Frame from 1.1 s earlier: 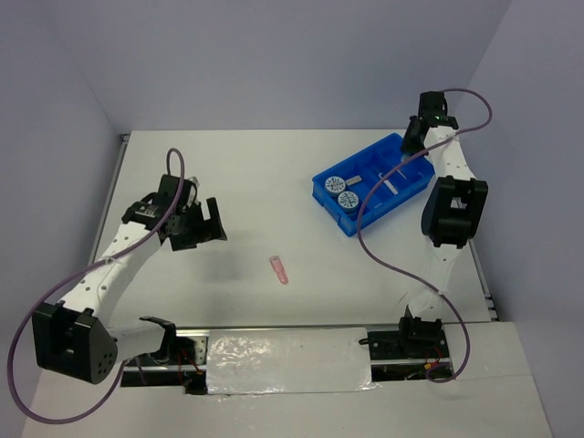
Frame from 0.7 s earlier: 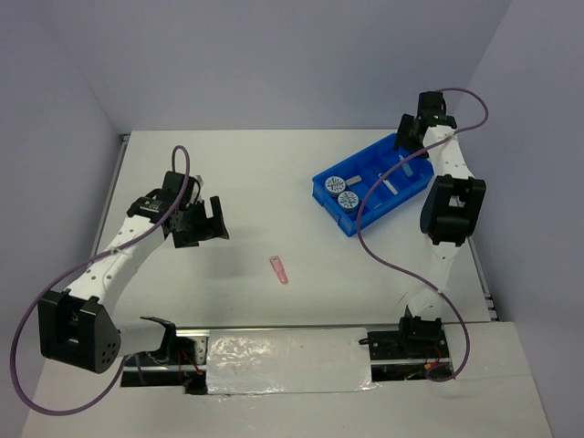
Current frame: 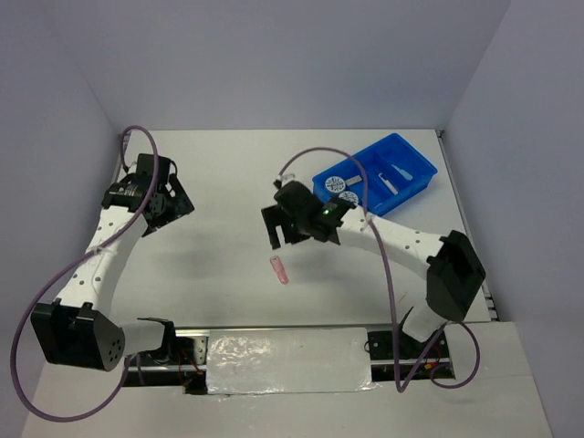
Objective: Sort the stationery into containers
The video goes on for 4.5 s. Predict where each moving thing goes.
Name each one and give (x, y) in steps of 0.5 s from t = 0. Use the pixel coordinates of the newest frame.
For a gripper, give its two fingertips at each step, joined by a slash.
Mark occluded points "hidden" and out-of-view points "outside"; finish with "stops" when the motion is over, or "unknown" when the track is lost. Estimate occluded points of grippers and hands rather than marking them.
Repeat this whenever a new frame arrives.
pink translucent correction tape: (278, 269) (277, 265) (275, 257) hidden (412, 155) (408, 160) (404, 174) stops
robot's left gripper: (156, 228)/(186, 212) (162, 247)/(192, 232) (164, 250)/(194, 237) (169, 246)/(199, 235) (170, 243)/(201, 233) (172, 237)/(202, 228) (163, 206)/(195, 197) (138, 183)/(172, 170) (131, 246)/(164, 229) (134, 232)/(168, 216)
robot's right gripper: (273, 240)/(300, 231) (272, 280)/(290, 271) (273, 258)/(279, 255) (393, 137)/(400, 137) (413, 155)/(420, 155) (397, 154)/(422, 156) (397, 131)/(427, 136) (393, 170)/(428, 175) (416, 232)/(453, 236) (409, 235)/(446, 240)

